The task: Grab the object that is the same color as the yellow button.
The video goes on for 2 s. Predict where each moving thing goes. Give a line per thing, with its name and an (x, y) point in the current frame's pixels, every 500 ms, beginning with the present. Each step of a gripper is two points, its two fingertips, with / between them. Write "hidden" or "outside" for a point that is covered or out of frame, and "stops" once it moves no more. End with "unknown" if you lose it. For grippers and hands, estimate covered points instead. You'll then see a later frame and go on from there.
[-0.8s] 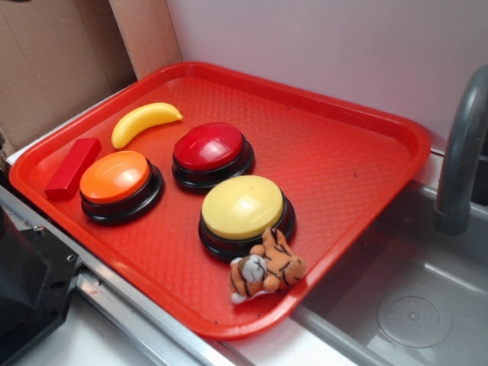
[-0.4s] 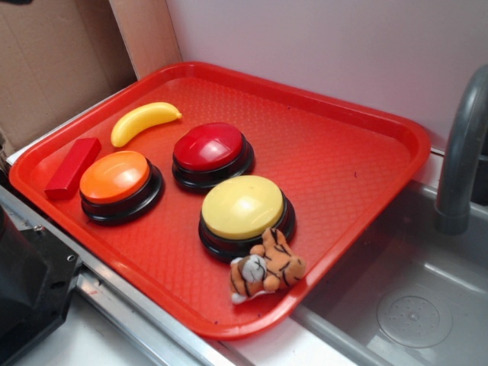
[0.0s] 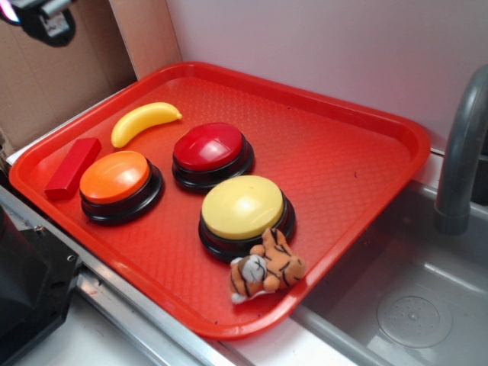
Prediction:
yellow toy banana: (142, 120) (142, 120) (142, 120) (142, 120) (147, 104)
robot's right gripper: (28, 26)/(64, 41) (91, 73)/(127, 85) (111, 106)/(145, 118) (124, 128)/(156, 140) (135, 120)/(155, 129)

